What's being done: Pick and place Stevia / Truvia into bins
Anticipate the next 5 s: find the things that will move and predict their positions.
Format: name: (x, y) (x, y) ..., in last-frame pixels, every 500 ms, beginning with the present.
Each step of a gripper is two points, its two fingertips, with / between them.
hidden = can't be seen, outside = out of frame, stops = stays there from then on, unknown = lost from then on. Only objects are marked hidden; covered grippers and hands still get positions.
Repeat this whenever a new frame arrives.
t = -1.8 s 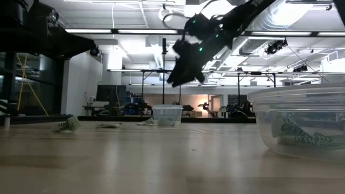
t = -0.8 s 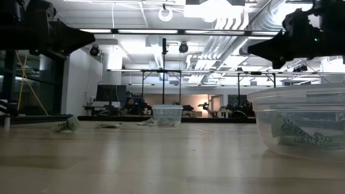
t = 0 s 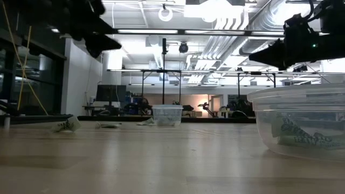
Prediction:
green Stevia packet: (67, 125) (67, 125) (67, 125) (67, 125) (71, 123) (85, 116) (160, 76) (168, 92) (169, 119) stops
robot's left gripper: (122, 48)/(115, 32) (99, 88)/(96, 77) (77, 101)/(71, 99) (79, 115)/(72, 120) (75, 128)/(66, 135) (91, 124)/(89, 124) (161, 78)/(161, 78) (170, 93)/(170, 93) (165, 96)/(171, 95) (118, 116)/(116, 116) (112, 123)/(108, 127)
robot's right gripper: (249, 56)/(249, 57) (249, 59)/(249, 59) (249, 62)/(249, 62) (249, 63)/(249, 63) (249, 61)/(249, 61) (250, 58)/(250, 59) (250, 56)/(250, 56) (250, 55)/(250, 55) (249, 56)/(249, 56) stops

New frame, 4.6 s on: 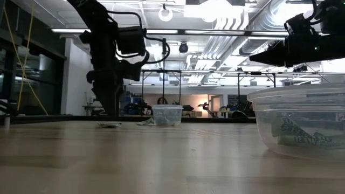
flat sweetener packet: (108, 125) (108, 125) (114, 122) (171, 84) (168, 114) stops
robot's left gripper: (117, 117)/(114, 118) (111, 124)/(107, 127) (116, 123)/(115, 124) (169, 84)/(170, 85) (168, 93)/(169, 94) (151, 99)/(156, 102) (152, 99)/(158, 103) (159, 94)/(165, 96) (141, 108)/(146, 111) (144, 120)/(149, 124) (144, 123)/(148, 125)
robot's right gripper: (249, 57)/(249, 57) (249, 58)/(249, 58) (249, 58)/(249, 58) (249, 58)/(249, 58) (249, 58)/(249, 58) (249, 58)/(249, 58) (249, 59)/(249, 59) (250, 61)/(250, 61) (250, 64)/(250, 64) (250, 65)/(250, 65) (256, 57)/(256, 57)

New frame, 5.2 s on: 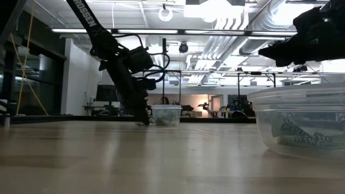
crumpled pale green sweetener packet: (147, 122) (141, 122) (149, 108) (194, 57) (247, 32) (298, 30) (319, 62) (320, 107) (320, 125) stops
robot's left gripper: (144, 123)/(147, 125) (141, 124)/(142, 124) (151, 109)/(152, 109) (197, 59)/(197, 58) (254, 33)/(255, 31) outside (308, 66)/(330, 51) (214, 48)/(215, 47) (134, 51)/(135, 50) (99, 43)/(99, 43) (90, 48)/(90, 48)

